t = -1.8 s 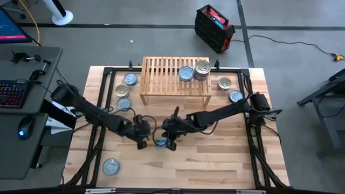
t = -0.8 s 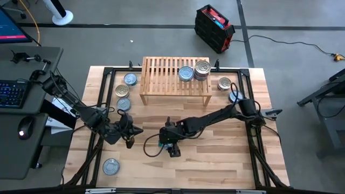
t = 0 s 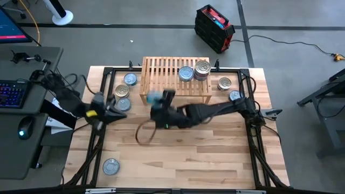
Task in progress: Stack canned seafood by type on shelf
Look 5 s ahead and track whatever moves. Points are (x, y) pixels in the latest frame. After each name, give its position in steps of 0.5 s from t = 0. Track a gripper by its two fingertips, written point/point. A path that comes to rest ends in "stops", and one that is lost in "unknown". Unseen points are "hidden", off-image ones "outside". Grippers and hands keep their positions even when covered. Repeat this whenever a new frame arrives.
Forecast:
blue tuna can: (154, 98) (166, 71) (167, 73) (169, 74) stops
robot's left gripper: (127, 116)/(127, 117) (126, 115)/(126, 115) (129, 112)/(129, 112) (129, 112)/(129, 112) (129, 112)/(129, 112) (129, 113)/(129, 113) (129, 114)/(129, 114) (129, 113)/(129, 113) (129, 107)/(129, 107) stops
robot's right gripper: (155, 101)/(156, 97) (165, 75)/(166, 71) (166, 77)/(166, 73) (168, 79)/(168, 73) (167, 83)/(168, 75) (160, 94)/(164, 85) (185, 135)/(188, 126) (226, 119)/(226, 119) (236, 98)/(236, 98) (239, 95)/(239, 95) (233, 100)/(233, 100)

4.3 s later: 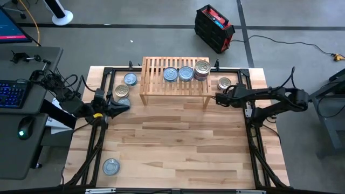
blue tuna can: hidden hidden hidden hidden hidden hidden hidden hidden (220, 115) (210, 124) (209, 127)
pink can with silver lid: (203, 68) (202, 71) (201, 74) stops
robot's left gripper: (129, 107)/(129, 107) (129, 107)/(129, 107) (130, 108)/(130, 108) (130, 108)/(130, 108) (130, 108)/(130, 108) (130, 105)/(130, 105) (130, 105)/(130, 105) (130, 105)/(130, 105) (131, 103)/(131, 103) (147, 95)/(147, 95) (156, 93)/(156, 93)
robot's right gripper: (240, 94)/(240, 94) (235, 98)/(235, 98) (230, 104)/(230, 104) (230, 106)/(230, 106) (232, 105)/(232, 105) (232, 106)/(232, 106) (232, 107)/(232, 107) (230, 113)/(230, 113) (221, 119)/(221, 119) (209, 127)/(209, 127) (206, 137)/(206, 137)

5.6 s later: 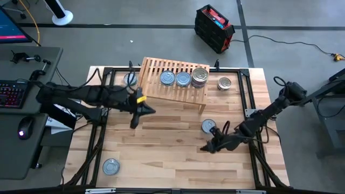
blue tuna can: (168, 78) (168, 78) (168, 78) (168, 78) (168, 78) (168, 78) (168, 78) (168, 78) (168, 78) (168, 79) (170, 87)
robot's left gripper: (156, 112)/(156, 112) (153, 119)/(153, 119) (153, 119)/(153, 119) (162, 96)/(162, 96) (164, 98)/(164, 98) (161, 80)/(161, 80) (165, 64)/(165, 64) (171, 67)/(171, 67) (169, 66)/(169, 66) (167, 70)/(167, 70) (167, 79)/(167, 79)
robot's right gripper: (200, 150)/(200, 150) (213, 170)/(213, 170) (211, 173)/(211, 173) (188, 154)/(188, 154) (179, 116)/(179, 116) (184, 70)/(184, 70) (178, 77)/(178, 77) (181, 76)/(181, 76) (181, 74)/(181, 74) (180, 72)/(180, 72) (182, 74)/(182, 74)

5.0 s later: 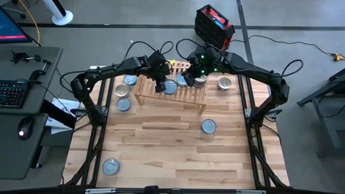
blue tuna can: (183, 79) (183, 79) hidden hidden (182, 76) (182, 75) (181, 74) (176, 72) (173, 72) stops
robot's left gripper: (167, 80)/(167, 80) (157, 66)/(157, 66) (152, 63)/(152, 63) (153, 62)/(153, 62) (162, 66)/(162, 66) (180, 71)/(180, 71) (180, 72)/(180, 72) (174, 70)/(174, 70) (169, 67)/(169, 67) (163, 67)/(163, 67) (156, 75)/(156, 75)
robot's right gripper: (181, 75)/(181, 75) (182, 88)/(182, 88) (183, 86)/(183, 86) (177, 81)/(177, 81) (180, 51)/(180, 51) (193, 39)/(193, 39) (194, 41)/(194, 41) (193, 43)/(193, 43) (192, 50)/(192, 50) (179, 61)/(179, 61) (178, 61)/(178, 61)

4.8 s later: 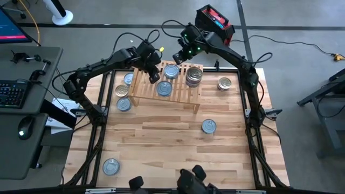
blue tuna can: (164, 89) (164, 89) (164, 89) (164, 89) (164, 89) (164, 89) (164, 89) (164, 89) (165, 86) (166, 83) (168, 80)
blue tuna can: (171, 72) (171, 72) (171, 72) (168, 76) (168, 76) (165, 73) (164, 69) (168, 64) stops
robot's left gripper: (159, 72)/(159, 72) (156, 77)/(156, 77) (156, 79)/(156, 79) (155, 77)/(155, 77) (165, 69)/(165, 69) (163, 71)/(163, 71) (155, 66)/(155, 66) (151, 64)/(151, 64) (151, 65)/(151, 65) (147, 66)/(147, 66) (147, 66)/(147, 66)
robot's right gripper: (178, 59)/(178, 59) (177, 65)/(177, 65) (177, 68)/(177, 68) (168, 66)/(168, 66) (182, 48)/(182, 48) (188, 42)/(188, 42) (188, 46)/(188, 46) (174, 66)/(174, 66) (165, 90)/(165, 90) (163, 88)/(163, 88) (170, 76)/(170, 76)

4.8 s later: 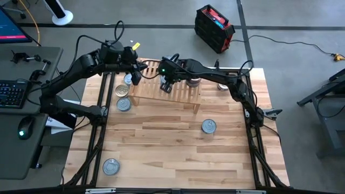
blue tuna can: (167, 81) (169, 78) (169, 78) (169, 78) (169, 78) (169, 78) (175, 78) (179, 78) stops
blue tuna can: (168, 64) (168, 64) (169, 63) (169, 64) (161, 68) (154, 73) (160, 78) (165, 79) stops
robot's left gripper: (147, 66)/(147, 66) (150, 60)/(150, 60) (170, 59)/(170, 59) (167, 64)/(167, 64) (156, 65)/(156, 65) (153, 75)/(153, 75) (160, 78)/(160, 78) (166, 79)/(166, 79) (162, 77)/(162, 77) stops
robot's right gripper: (168, 78)/(168, 78) (170, 71)/(170, 71) (189, 48)/(189, 48) (194, 46)/(194, 46) (194, 48)/(194, 48) stops

